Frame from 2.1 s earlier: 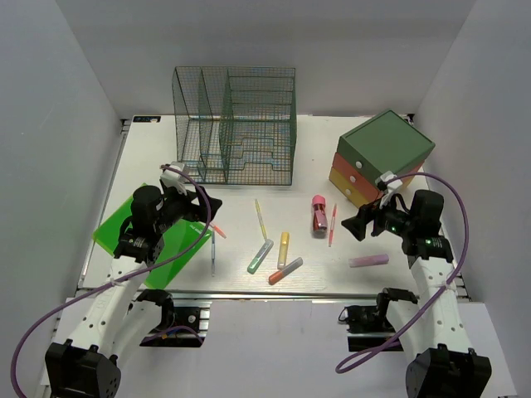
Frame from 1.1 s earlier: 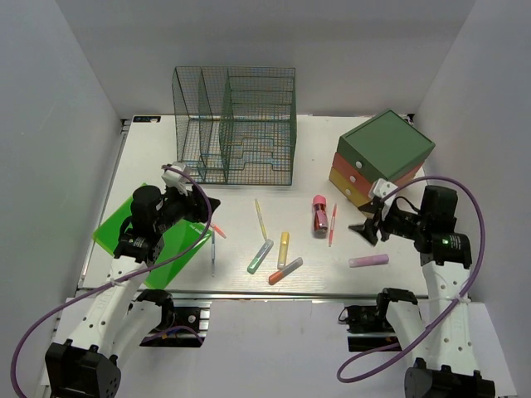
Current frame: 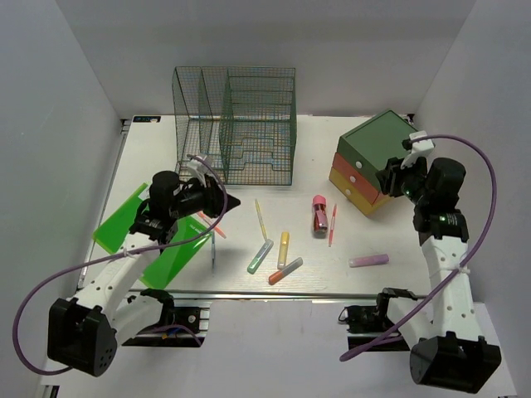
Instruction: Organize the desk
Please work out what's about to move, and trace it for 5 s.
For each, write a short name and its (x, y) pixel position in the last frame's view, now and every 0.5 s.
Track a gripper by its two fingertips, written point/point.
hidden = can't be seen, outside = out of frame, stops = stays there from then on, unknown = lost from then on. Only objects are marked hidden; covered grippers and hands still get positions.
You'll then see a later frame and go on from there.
robot's left gripper: (239, 201)/(240, 201) (297, 183)/(305, 187) (331, 172)/(345, 172) (340, 167)/(354, 164) (348, 167)/(360, 165) (353, 165)/(364, 162) (354, 168)/(363, 165) (356, 166)/(363, 163) (358, 165)/(361, 163) (350, 170)/(353, 169) (342, 173)/(347, 171)
robot's right gripper: (377, 172)/(387, 169) (375, 171)/(387, 169) (392, 165)/(392, 165) (392, 165)/(392, 165) (392, 165)/(392, 165) (392, 165)/(392, 165) (391, 167)/(391, 167) stops

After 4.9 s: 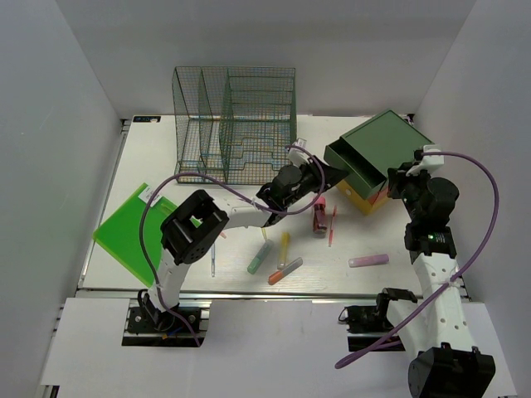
pink-capped clear tube: (319, 215) (319, 215) (319, 215) (319, 215) hidden hidden (319, 215) (319, 216) (319, 213) (330, 173) (349, 152)
robot's left gripper: (343, 173)/(346, 172) (329, 177)/(342, 172) (279, 188)/(297, 190) (226, 209)/(248, 218) (219, 221)/(243, 231) (211, 223)/(235, 233) stops
robot's right gripper: (390, 168)/(390, 168) (372, 174)/(392, 171) (358, 182)/(375, 173) (333, 202)/(343, 187) (308, 236)/(321, 218) (313, 233)/(327, 222) (310, 224)/(325, 213) (311, 224)/(323, 216) (308, 224)/(318, 215) (320, 189)/(331, 178) (350, 154)/(365, 144)

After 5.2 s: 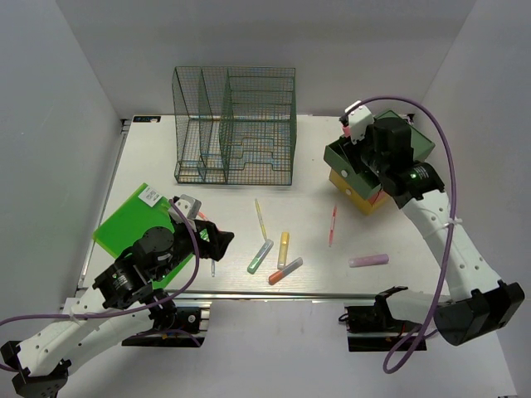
pink-capped clear tube: (357, 146) (359, 151) (357, 159) (351, 167) (355, 165) hidden hidden hidden hidden hidden hidden
robot's left gripper: (209, 222)/(233, 233) (209, 223)/(233, 233) (210, 222)/(234, 233) (210, 223)/(234, 234) (211, 223)/(234, 234) (211, 223)/(234, 234) (211, 223)/(235, 234) (212, 224)/(235, 235) (253, 228)/(255, 230) (317, 199)/(317, 199) (335, 188)/(347, 187)
robot's right gripper: (352, 153)/(368, 143) (356, 159)/(371, 150) (355, 166)/(368, 157) (354, 168)/(370, 156) (354, 161)/(354, 161) (349, 181)/(349, 181) (365, 170)/(365, 170) (367, 174)/(367, 174) (344, 171)/(344, 171) (372, 169)/(372, 169) (386, 167)/(386, 167)

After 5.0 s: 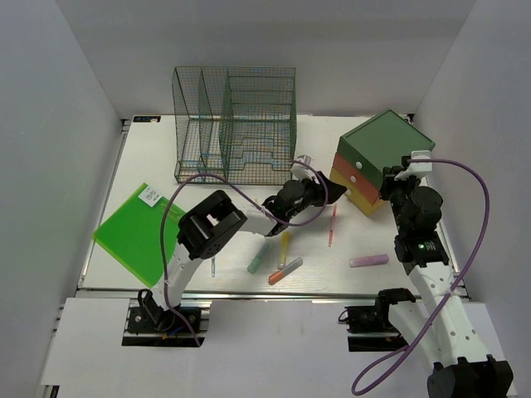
robot's left gripper: (335, 189)/(346, 187) (343, 181)/(353, 179) (349, 178)/(357, 175) (351, 177)/(354, 176) (341, 184)/(344, 183) (334, 188)/(343, 185) (313, 191)/(313, 191) (222, 206)/(242, 211) (204, 219)/(225, 225) (199, 218)/(221, 224) (199, 218)/(220, 224)
robot's right gripper: (386, 167)/(386, 167) (391, 165)/(391, 165) (391, 166)/(391, 166) (391, 166)/(391, 166) (391, 166)/(391, 166) (373, 170)/(390, 167) (355, 183)/(358, 181) (316, 216)/(320, 211) (322, 245)/(337, 231) (324, 246)/(340, 234) (323, 237)/(336, 228)

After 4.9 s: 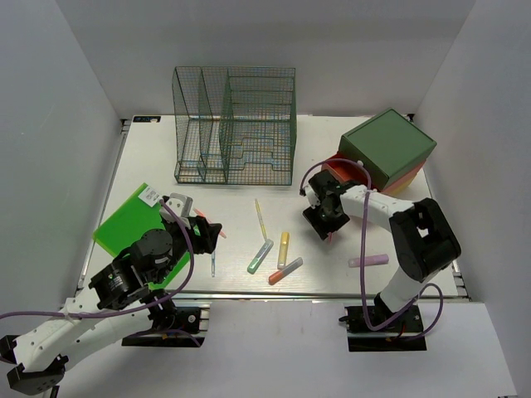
thin pink pen: (333, 225) (330, 226) (324, 227) (316, 215) (323, 172) hidden hidden hidden hidden hidden hidden
robot's left gripper: (199, 218)/(221, 224) (198, 218)/(220, 224) (198, 218)/(220, 224) (198, 218)/(220, 224) (198, 218)/(220, 224) (198, 218)/(220, 224) (200, 219)/(222, 225) (201, 219)/(222, 226) (207, 220)/(223, 226) (234, 227)/(252, 233) (254, 215)/(268, 217)
robot's right gripper: (322, 238)/(335, 229) (325, 234)/(333, 229) (326, 233)/(327, 233) (318, 223)/(319, 223) (332, 175)/(333, 174) (356, 170)/(357, 169) (360, 168)/(360, 168) (352, 179)/(356, 175) (346, 173)/(346, 173) (317, 241)/(324, 228) (325, 217)/(325, 217)

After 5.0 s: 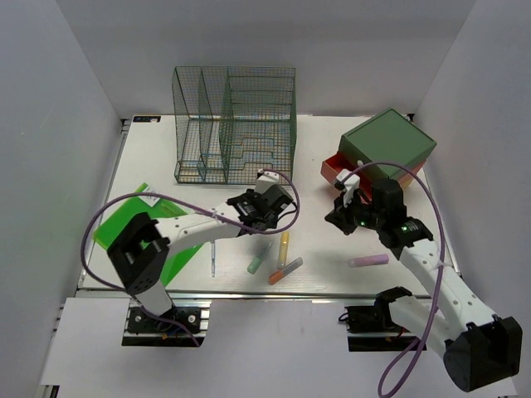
thin yellow pen: (261, 220) (261, 220) (262, 219) (263, 217) (267, 202) (317, 186) (337, 173) (344, 170) hidden hidden hidden
robot's left gripper: (254, 215)/(268, 217) (248, 217)/(262, 218) (254, 220)/(267, 219) (259, 220)/(261, 219) (265, 205)/(266, 205) (316, 187)/(317, 187) (336, 172)/(338, 171) (344, 167)/(345, 166) (348, 166)/(354, 160) (328, 183)/(328, 183) (224, 233)/(245, 230)
robot's right gripper: (325, 217)/(325, 217) (332, 209)/(332, 209) (334, 210)/(334, 210) (334, 210)/(334, 210) (335, 211)/(341, 206) (370, 189)/(370, 189) (406, 179)/(406, 179) (413, 179)/(413, 179) (413, 179)/(413, 179) (395, 180)/(395, 180) (340, 216)/(340, 216)

